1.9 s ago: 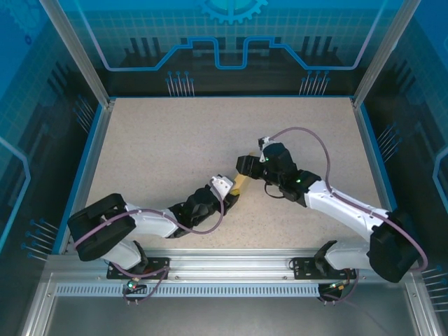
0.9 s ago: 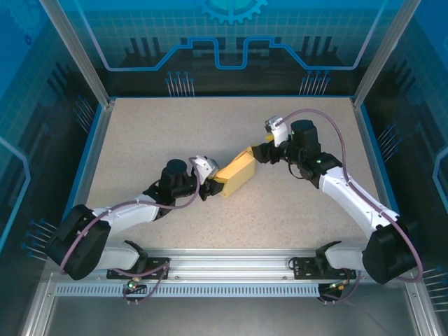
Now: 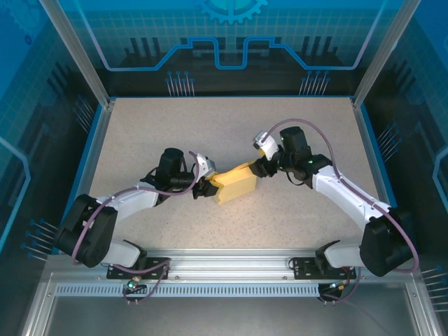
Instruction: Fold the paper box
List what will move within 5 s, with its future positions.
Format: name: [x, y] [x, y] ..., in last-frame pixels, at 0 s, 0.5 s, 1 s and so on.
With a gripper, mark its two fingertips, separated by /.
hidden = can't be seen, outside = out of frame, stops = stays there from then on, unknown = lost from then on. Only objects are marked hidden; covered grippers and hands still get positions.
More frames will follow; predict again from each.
yellow paper box: [234, 183] [237, 181] [234, 185] [234, 184] [240, 186] [246, 190] stops
robot's left gripper: [220, 179]/[222, 186] [222, 176]/[224, 184] [221, 179]/[222, 187] [221, 178]/[222, 186] [223, 178]/[225, 186] [231, 187]/[234, 195] [232, 188]/[235, 196] [232, 188]/[235, 196] [232, 187]/[235, 195] [230, 185]/[235, 198] [223, 179]/[232, 193]
robot's right gripper: [251, 164]/[259, 154] [260, 167]/[268, 156] [259, 170]/[264, 164] [257, 171]/[260, 167] [258, 169]/[259, 169] [266, 173]/[266, 173] [267, 174]/[267, 174] [267, 174]/[267, 174] [268, 176]/[268, 176] [266, 179]/[266, 179] [266, 179]/[266, 179]

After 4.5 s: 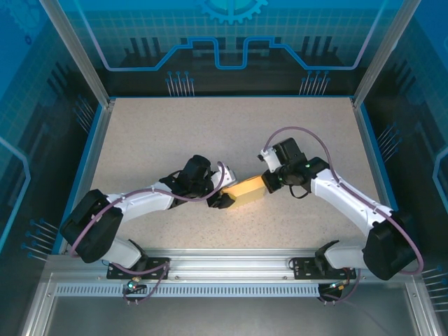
robot's left gripper: [230, 185]/[235, 198] [222, 179]/[232, 193] [215, 190]/[221, 197] [214, 190]/[220, 195] [216, 189]/[219, 191] [216, 189]/[219, 191] [218, 190]/[218, 190] [221, 189]/[221, 189] [223, 188]/[223, 188] [222, 190]/[223, 190] [214, 188]/[224, 190]

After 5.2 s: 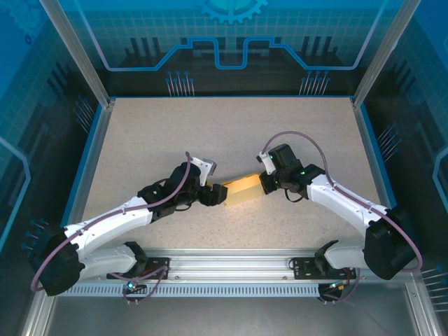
robot's left gripper: [211, 184]/[225, 190] [222, 175]/[235, 192] [233, 182]/[240, 199] [233, 184]/[237, 197] [234, 185]/[236, 194] [234, 185]/[236, 193] [233, 186]/[235, 193] [232, 185]/[235, 196] [222, 173]/[234, 191] [207, 177]/[224, 184] [207, 182]/[223, 187]
robot's right gripper: [263, 179]/[263, 179] [263, 179]/[263, 179] [264, 179]/[264, 179] [263, 179]/[263, 179] [263, 182]/[269, 179] [260, 176]/[270, 172] [257, 177]/[265, 175] stops

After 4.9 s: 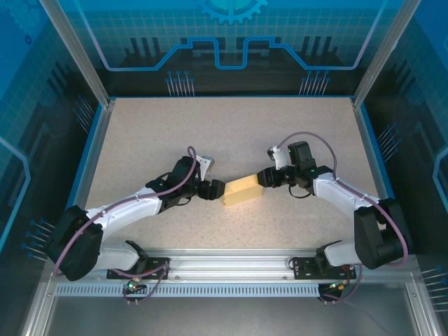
yellow paper box: [243, 190] [243, 190] [244, 190] [243, 190] [243, 189] [243, 188] [243, 189] [243, 189] [243, 189] [242, 185] [238, 175]
robot's left gripper: [206, 181]/[222, 186] [208, 183]/[223, 188] [208, 183]/[223, 187] [208, 183]/[223, 187] [208, 183]/[223, 187] [209, 183]/[224, 187] [205, 183]/[221, 188] [199, 177]/[217, 183] [214, 183]/[230, 194] [228, 182]/[240, 196] [230, 183]/[236, 191]
robot's right gripper: [257, 178]/[263, 176] [257, 178]/[263, 176] [259, 177]/[266, 175] [260, 179]/[267, 178] [260, 178]/[265, 177] [259, 177]/[265, 176] [264, 178]/[273, 176] [268, 174]/[279, 170] [266, 177]/[276, 174] stops

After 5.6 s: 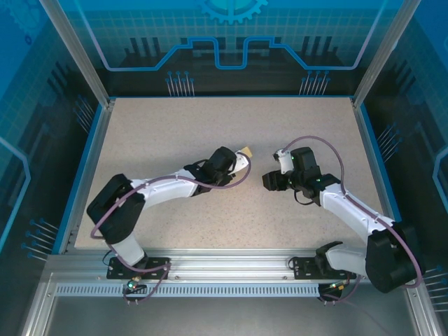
robot's left gripper: [223, 161]/[229, 170] [226, 159]/[232, 170] [228, 161]/[236, 174] [227, 166]/[237, 183] [213, 153]/[232, 171] [148, 154]/[175, 155] [137, 160]/[161, 157] [147, 157]/[170, 157] stops
robot's right gripper: [264, 178]/[275, 175] [264, 178]/[275, 175] [264, 181]/[274, 178] [265, 181]/[276, 177] [273, 168]/[287, 163] [293, 152]/[320, 152] [298, 158]/[323, 159] [292, 158]/[317, 156] stops

